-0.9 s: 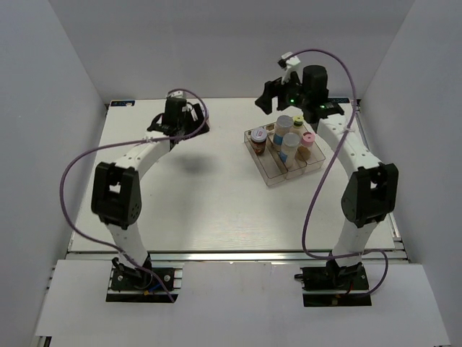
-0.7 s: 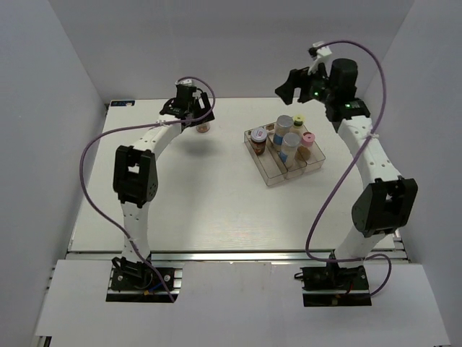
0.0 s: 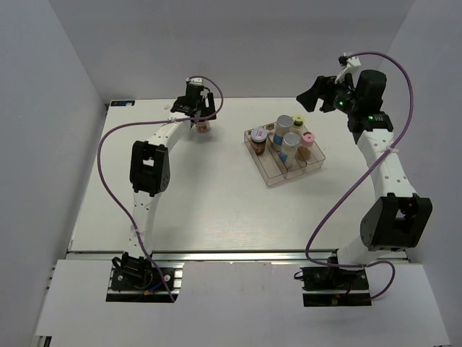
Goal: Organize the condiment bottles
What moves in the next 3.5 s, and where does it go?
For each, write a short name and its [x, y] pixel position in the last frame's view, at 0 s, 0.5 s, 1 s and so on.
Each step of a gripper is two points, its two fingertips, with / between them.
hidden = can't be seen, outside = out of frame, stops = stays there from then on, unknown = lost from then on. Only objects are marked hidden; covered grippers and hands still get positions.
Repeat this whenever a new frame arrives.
white-lidded brown sauce jar: [203, 123] [203, 123] [228, 145] [261, 154] [267, 156] [267, 156] [270, 160] [271, 161]
robot's left gripper: [192, 117]/[211, 115] [194, 116]/[208, 115] [221, 134]/[233, 138] [263, 142]/[273, 149] [263, 141]/[274, 148] [263, 144]/[273, 150] [265, 150]/[276, 157] [266, 137]/[282, 148]
robot's right gripper: [297, 97]/[316, 94] [298, 99]/[314, 96] [315, 107]/[315, 107] [320, 108]/[320, 108] [322, 113]/[322, 113] [322, 114]/[322, 114] [322, 116]/[322, 116] [310, 123]/[325, 119]

